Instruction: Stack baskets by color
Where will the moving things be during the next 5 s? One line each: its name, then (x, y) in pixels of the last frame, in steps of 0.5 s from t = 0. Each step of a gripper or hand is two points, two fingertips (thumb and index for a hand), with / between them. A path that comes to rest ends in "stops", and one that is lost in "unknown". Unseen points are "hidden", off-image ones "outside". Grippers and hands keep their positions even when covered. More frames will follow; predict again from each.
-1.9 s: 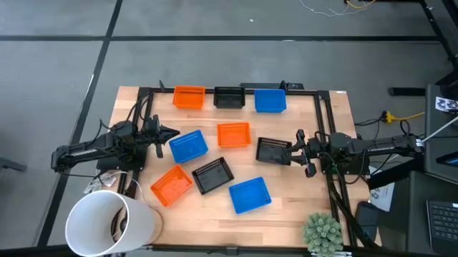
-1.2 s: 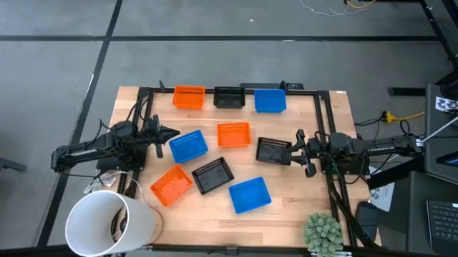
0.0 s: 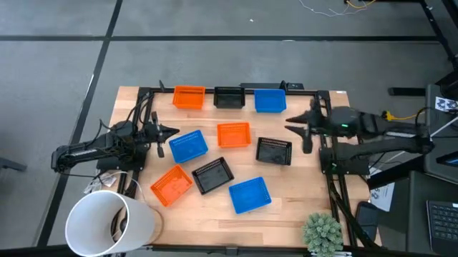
black plastic basket: (274, 151) (274, 151) (274, 151) (275, 151) (279, 148) (250, 107) (227, 79) (235, 92) (234, 93) (233, 95) (231, 96)
hand on the right: outside outside outside outside outside outside (249, 242)/(254, 235) (249, 228)/(255, 221) (248, 229)/(254, 222) (248, 230)/(253, 222) outside
robot's right gripper: (284, 127)/(286, 121) (274, 132)/(275, 127) (271, 140)/(272, 135) (270, 145)/(270, 140) (276, 140)/(276, 140) (243, 84)/(243, 84) (219, 61)/(219, 61) (229, 81)/(229, 81) (227, 83)/(227, 83) stops

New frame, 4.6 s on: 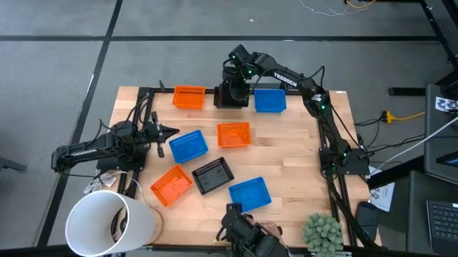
blue plastic basket: (250, 195) (250, 195) (250, 195) (250, 195) (250, 195) (250, 195) (250, 195) (250, 195) (268, 165) (269, 114) (272, 94)
hand on the right: (248, 230)/(253, 222) outside outside outside outside outside outside outside outside outside (311, 238)/(317, 231)
robot's right gripper: (228, 85)/(228, 84) (231, 86)/(231, 83) (233, 98)/(233, 94) (244, 131)/(243, 128) (260, 165)/(259, 161) (254, 182)/(253, 178) (250, 184)/(248, 179) (249, 184)/(248, 180) (278, 159)/(278, 159) (286, 96)/(286, 96) (278, 84)/(278, 84)

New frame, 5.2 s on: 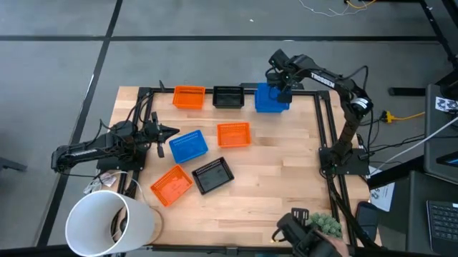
hand on the right: (311, 238)/(317, 231) (308, 233)/(314, 224) (305, 229)/(312, 220) (301, 228)/(307, 219) (298, 229)/(304, 221) outside outside outside outside outside outside
robot's left gripper: (180, 130)/(180, 130) (180, 130)/(180, 130) (180, 130)/(180, 130) (180, 130)/(180, 130) (180, 130)/(180, 130) (180, 129)/(180, 129) (182, 131)/(182, 131) (207, 126)/(207, 126) (224, 110)/(224, 110) (231, 115)/(231, 119) (231, 119)/(231, 123)
robot's right gripper: (281, 89)/(281, 89) (281, 92)/(281, 89) (279, 88)/(279, 84) (275, 89)/(276, 84) (267, 88)/(268, 84) (247, 126)/(246, 122) (267, 155)/(266, 153) (281, 169)/(280, 166) (295, 167)/(295, 164) (302, 168)/(302, 165) (303, 166)/(303, 162)

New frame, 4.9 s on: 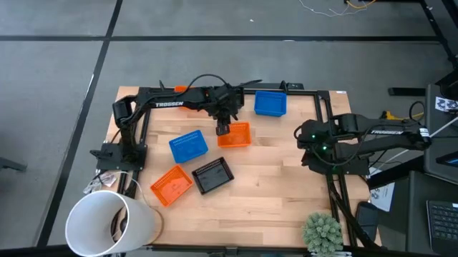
orange plastic basket: (234, 135) (234, 135) (236, 135) (233, 126) (213, 89) (196, 91) (192, 96) (193, 100) stops
orange plastic basket: (189, 97) (189, 97) (189, 97) (189, 97) (189, 97) (189, 97) (190, 99) (193, 102) stops
robot's left gripper: (231, 118)/(231, 122) (231, 122)/(232, 126) (231, 124)/(231, 128) (233, 123)/(233, 123) (198, 75)/(198, 75) (185, 85)/(185, 85) (183, 87)/(183, 87) (186, 91)/(186, 93) (185, 89)/(186, 91) (191, 84)/(192, 86) (190, 91)/(191, 93)

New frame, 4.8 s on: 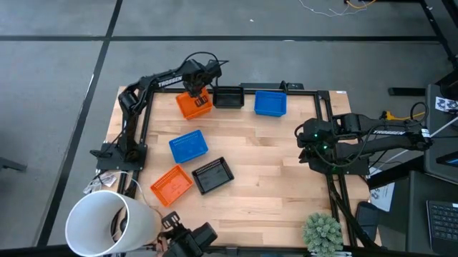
blue plastic basket: (188, 146) (188, 146) (188, 146) (188, 146) (188, 146) (188, 146) (201, 142) (236, 135) (243, 133) (245, 131) (246, 130)
black plastic basket: (213, 176) (213, 176) (213, 176) (213, 176) (213, 176) (213, 176) (213, 176) (213, 176) (213, 176) (214, 167) (215, 156)
robot's left gripper: (190, 89)/(191, 91) (190, 90)/(191, 92) (191, 84)/(192, 86) (191, 90)/(193, 92) (194, 112)/(196, 114) (190, 131)/(191, 133) (199, 142)/(200, 144) (222, 137)/(222, 139) (212, 169)/(213, 171) (218, 153)/(219, 155) (232, 133)/(232, 135)

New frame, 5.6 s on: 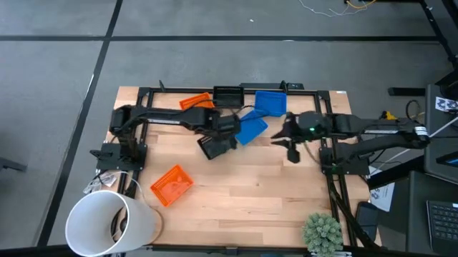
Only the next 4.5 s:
blue plastic basket: (248, 128) (248, 128) (248, 128) (253, 129) (267, 117) (273, 94) (272, 99) stops
robot's left gripper: (223, 129)/(223, 132) (198, 123)/(199, 125) (191, 128)/(192, 131) (193, 128)/(194, 131) stops
robot's right gripper: (271, 143)/(271, 139) (259, 140)/(258, 136) (256, 139)/(254, 135) (260, 141)/(260, 140) (272, 128)/(272, 128) (275, 106)/(275, 106) (276, 110)/(277, 109) (276, 110)/(277, 105) stops

